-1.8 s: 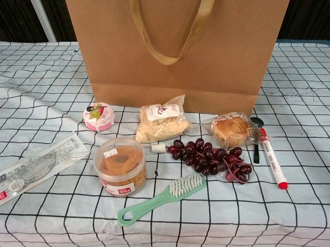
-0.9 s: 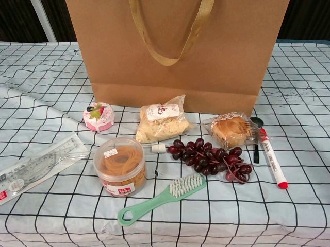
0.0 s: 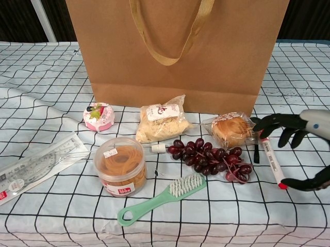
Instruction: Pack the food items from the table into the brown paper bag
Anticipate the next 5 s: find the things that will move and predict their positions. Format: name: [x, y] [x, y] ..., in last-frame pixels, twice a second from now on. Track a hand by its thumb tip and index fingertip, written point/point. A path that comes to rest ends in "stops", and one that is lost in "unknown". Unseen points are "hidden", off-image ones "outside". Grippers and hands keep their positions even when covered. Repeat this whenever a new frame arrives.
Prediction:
bunch of dark red grapes: [211, 160] [211, 159] [210, 159] [210, 158] [211, 156] [212, 151] [218, 138] [257, 80] [312, 9] hidden hidden
wrapped golden bun: [232, 130] [230, 129] [228, 125] [228, 122] [231, 121] stops
right robot hand: [282, 181]/[253, 130] [245, 184]/[222, 136] [229, 178]/[209, 134] [224, 176]/[207, 138] [230, 171]/[219, 147] [225, 158]/[219, 140] [231, 139]/[228, 121] [267, 81]/[264, 59] outside outside outside

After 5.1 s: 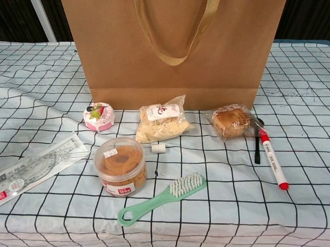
wrapped golden bun: [232, 121] [232, 121] [232, 121] [232, 121] [232, 121] [232, 121] [232, 121] [232, 120] [234, 121] [241, 88] [245, 70]
right robot hand: outside outside outside outside outside [308, 130]/[276, 82] [249, 134]/[222, 93] [239, 139]/[213, 102] [234, 134]/[217, 111] [237, 98]/[227, 71] [239, 78]/[232, 50]

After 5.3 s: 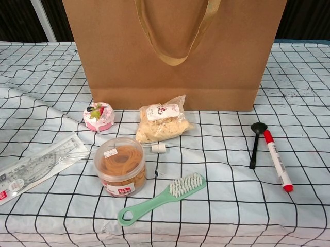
wrapped pale bread with white label: [163, 121] [163, 121] [163, 121] [163, 121] [163, 121] [163, 121] [163, 121] [163, 121] [163, 121] [160, 121] [156, 119]
right robot hand: outside outside outside outside outside outside [231, 128]/[213, 92] [188, 129]/[172, 97] [181, 134]/[166, 104] [174, 133]/[161, 107] [163, 123]/[156, 103]

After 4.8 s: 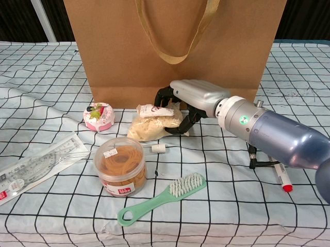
wrapped pale bread with white label: [157, 121] [154, 115] [201, 63] hidden hidden hidden hidden hidden hidden hidden hidden
right robot hand: [166, 129]/[156, 107] [160, 115]/[155, 97] [209, 65]/[210, 43] outside outside outside outside outside outside outside outside
left robot hand: outside outside outside outside outside outside outside outside outside [0, 142]/[26, 68] [72, 176]/[120, 109]

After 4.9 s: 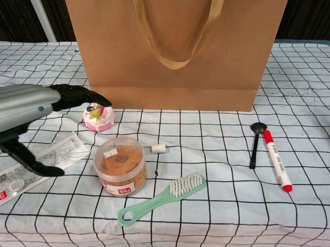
clear jar of rubber bands: [121, 167] [121, 167] [120, 166] [117, 156] [116, 95] hidden hidden hidden hidden hidden hidden
left robot hand: [63, 173]/[111, 105] [107, 187]/[155, 127] [115, 195]/[159, 143] [114, 183]/[147, 145] [116, 132]/[153, 79] outside outside outside outside outside outside

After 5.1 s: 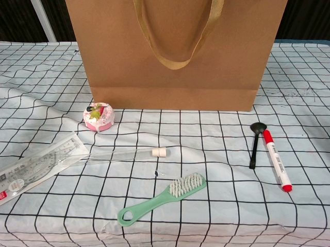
small pink cake: [98, 117] [98, 117] [98, 117] [98, 117] [97, 119] [95, 122] [95, 121] [95, 110] [95, 26] hidden hidden
left robot hand: outside [42, 133]/[67, 85] [80, 132]/[103, 91] [92, 136]/[114, 98] [95, 139]/[116, 103] [90, 139]/[112, 104] [90, 136]/[109, 106] [90, 128]/[110, 94] [91, 56]/[111, 0] outside outside

